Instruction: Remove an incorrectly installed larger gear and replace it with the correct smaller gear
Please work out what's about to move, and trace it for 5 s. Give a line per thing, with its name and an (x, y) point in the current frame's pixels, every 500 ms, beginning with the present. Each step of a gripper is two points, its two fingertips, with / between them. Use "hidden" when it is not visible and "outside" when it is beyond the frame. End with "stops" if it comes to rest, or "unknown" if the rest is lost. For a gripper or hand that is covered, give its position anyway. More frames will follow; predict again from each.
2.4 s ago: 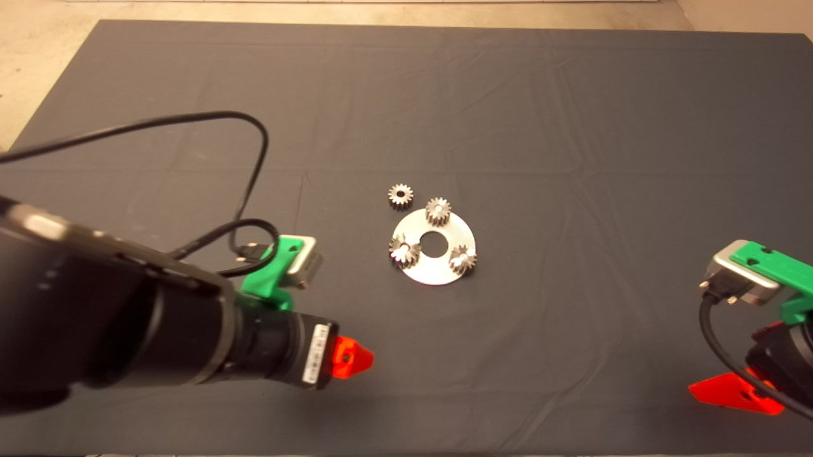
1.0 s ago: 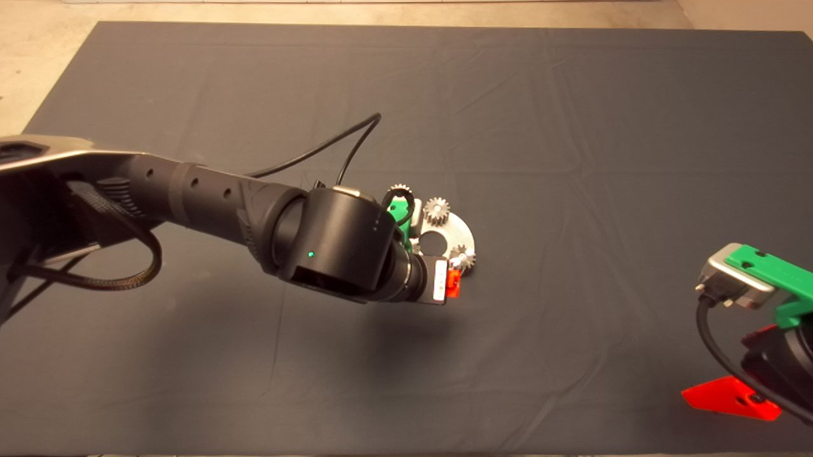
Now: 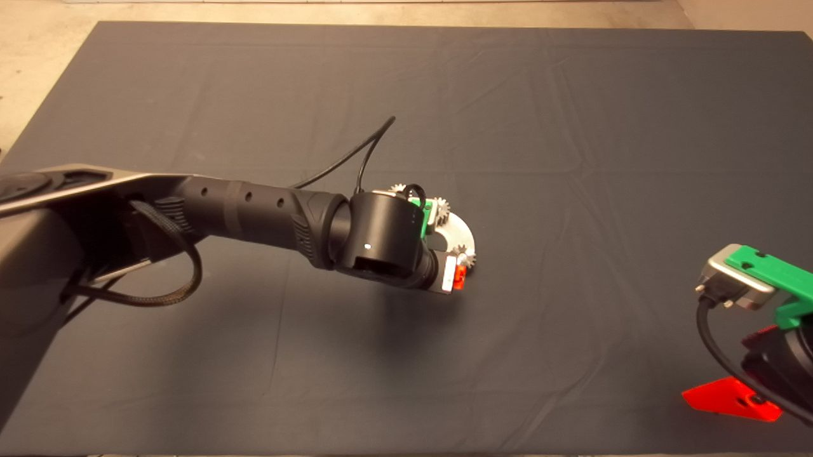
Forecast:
robot's left gripper: (397, 270)/(455, 279) (390, 257)/(443, 267) (386, 253)/(437, 263) (379, 252)/(422, 261) (377, 254)/(420, 264) (388, 257)/(429, 266) (395, 255)/(431, 263) (396, 249)/(425, 256) stops

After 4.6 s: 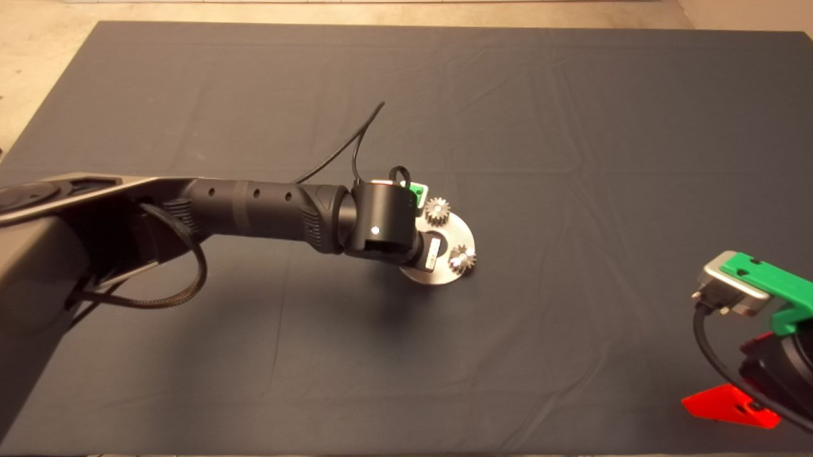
larger steel gear: hidden hidden hidden hidden (314, 255) (311, 287) hidden hidden hidden (321, 287) (321, 287)
robot's left gripper: (398, 249)/(421, 254) (398, 249)/(420, 254) (397, 220)/(420, 225) (365, 226)/(389, 230) (307, 251)/(332, 254) (307, 282)/(331, 284) (311, 288)/(335, 290) (313, 287)/(337, 288) (313, 284)/(340, 285) (313, 281)/(346, 282) (317, 212)/(354, 214)

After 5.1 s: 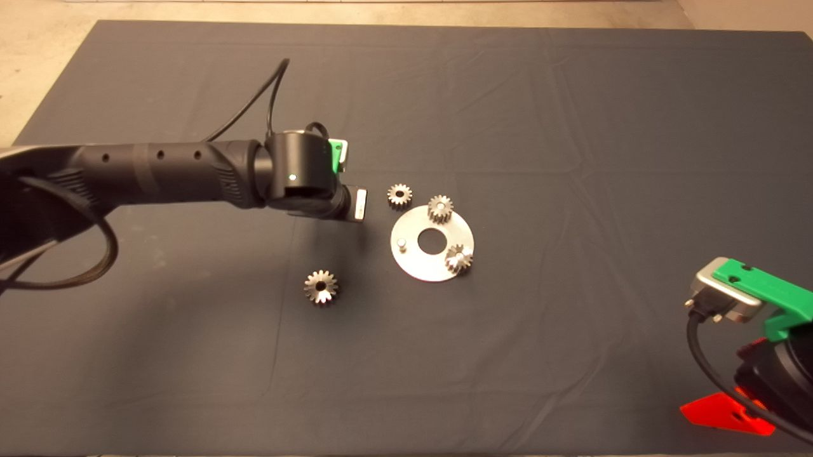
robot's left gripper: (320, 208)/(357, 211) (335, 191)/(376, 198) (348, 175)/(389, 183) (362, 175)/(403, 180) (376, 175)/(416, 179) (396, 178)/(437, 184) (390, 177)/(430, 183) (382, 193)/(421, 198) (381, 201)/(419, 206) (378, 197)/(415, 202) (380, 197)/(413, 201)

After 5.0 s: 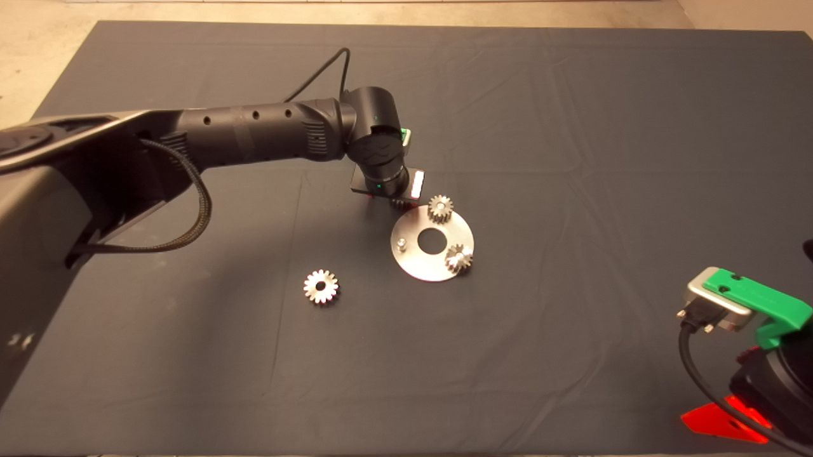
robot's left gripper: (380, 197)/(413, 201) (386, 197)/(415, 202) (389, 197)/(412, 202) (393, 198)/(413, 202) (393, 198)/(410, 201) (393, 199)/(408, 202) (367, 196)/(383, 199) (342, 229)/(360, 233) (380, 241)/(398, 246) (385, 213)/(403, 216) (381, 212)/(399, 214)

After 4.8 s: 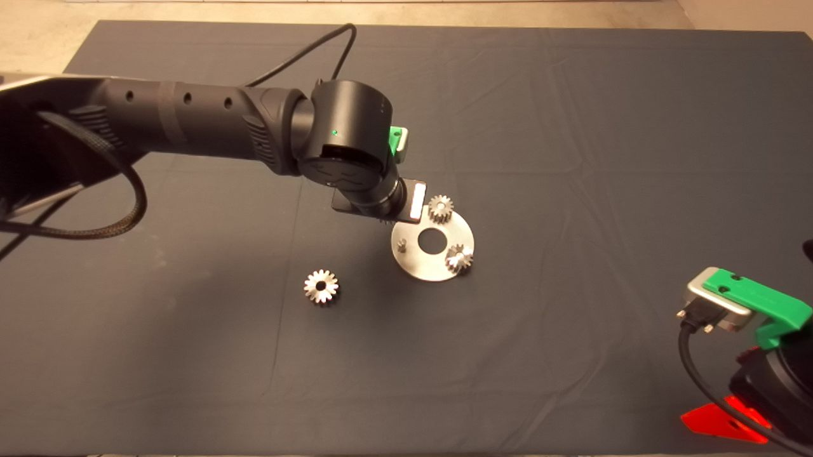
robot's left gripper: (382, 212)/(400, 214) (385, 220)/(403, 222) (395, 235)/(413, 237) (399, 237)/(417, 238) (397, 237)/(415, 238) (394, 233)/(411, 234) (394, 237)/(411, 238) stops

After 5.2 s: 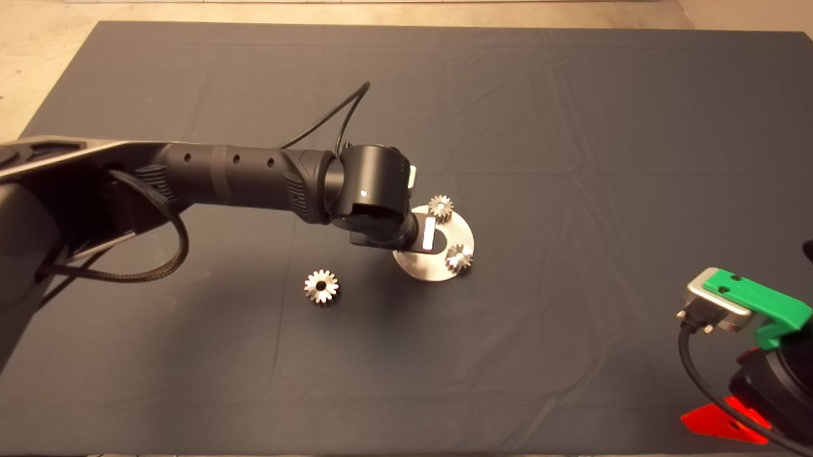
robot's left gripper: (395, 239)/(411, 241) (394, 240)/(411, 241) (395, 239)/(412, 241) (385, 239)/(402, 241) (383, 243)/(400, 245) (407, 249)/(424, 251) (408, 248)/(424, 250) (403, 241)/(420, 243) (397, 230)/(413, 231) (397, 234)/(414, 235) (404, 241)/(420, 241)

